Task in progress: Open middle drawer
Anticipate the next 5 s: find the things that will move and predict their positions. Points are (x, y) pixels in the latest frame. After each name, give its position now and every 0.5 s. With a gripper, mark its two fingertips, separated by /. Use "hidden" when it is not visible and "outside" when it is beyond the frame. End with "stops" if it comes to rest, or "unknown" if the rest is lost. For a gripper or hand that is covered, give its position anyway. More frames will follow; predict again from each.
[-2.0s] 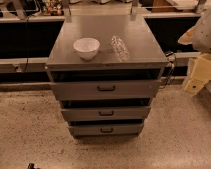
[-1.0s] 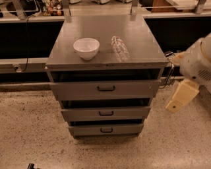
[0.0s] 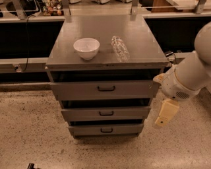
robot gripper: (153, 79)/(156, 127) (147, 79)/(151, 126) (130, 88)/(134, 131) (121, 95)/(127, 137) (113, 102)/(119, 143) (108, 107)/(114, 147) (110, 109)/(112, 147) (114, 109)/(112, 144) (115, 109)/(112, 142) (114, 108)/(112, 141) (115, 105)/(115, 137)

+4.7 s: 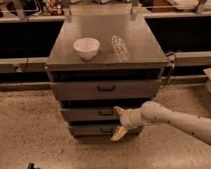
grey drawer with black handle: (106, 112) (106, 112) (106, 112) (106, 112) (106, 112) (106, 112) (106, 112) (106, 112) (106, 113) (106, 116) (106, 118)
robot gripper: (114, 107)/(112, 140) (116, 105)/(116, 136) (118, 102)/(120, 132) (119, 100)/(122, 130) (119, 103)/(123, 133) (120, 106)/(124, 135) (121, 105)/(125, 134) (122, 105)/(125, 131) (123, 108)/(124, 126) (124, 114)/(125, 123) (125, 113)/(127, 128)

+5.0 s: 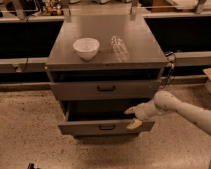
robot gripper: (125, 113)/(127, 128) (125, 107)/(129, 134) (124, 102)/(129, 133) (125, 108)/(127, 125) (126, 112)/(127, 119) (127, 114)/(128, 116) (127, 114)/(128, 116) (128, 115)/(128, 116) (128, 117)/(129, 119) (128, 119)/(129, 121) (128, 120)/(129, 122)

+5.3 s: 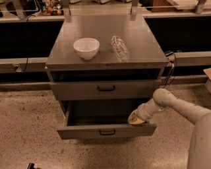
robot gripper: (128, 121)/(129, 123) (126, 118)/(126, 120) (124, 117)/(125, 119) (124, 119)/(125, 121) (125, 121)/(126, 123) (128, 126)/(129, 128) (131, 130)/(132, 133) (131, 130)/(132, 132) (129, 129)/(129, 131) (127, 127)/(127, 129) (122, 128)/(123, 131)

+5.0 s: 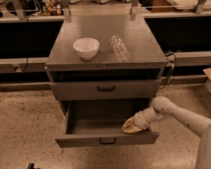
robot gripper: (122, 128)/(123, 131) (119, 125)/(120, 127) (115, 123)/(116, 125) (114, 123)/(114, 125) (114, 128)/(115, 130) (116, 132)/(117, 134) (120, 135)/(121, 137) (121, 133)/(122, 135) (121, 132)/(122, 134) (122, 128)/(123, 130) (123, 126)/(124, 128)

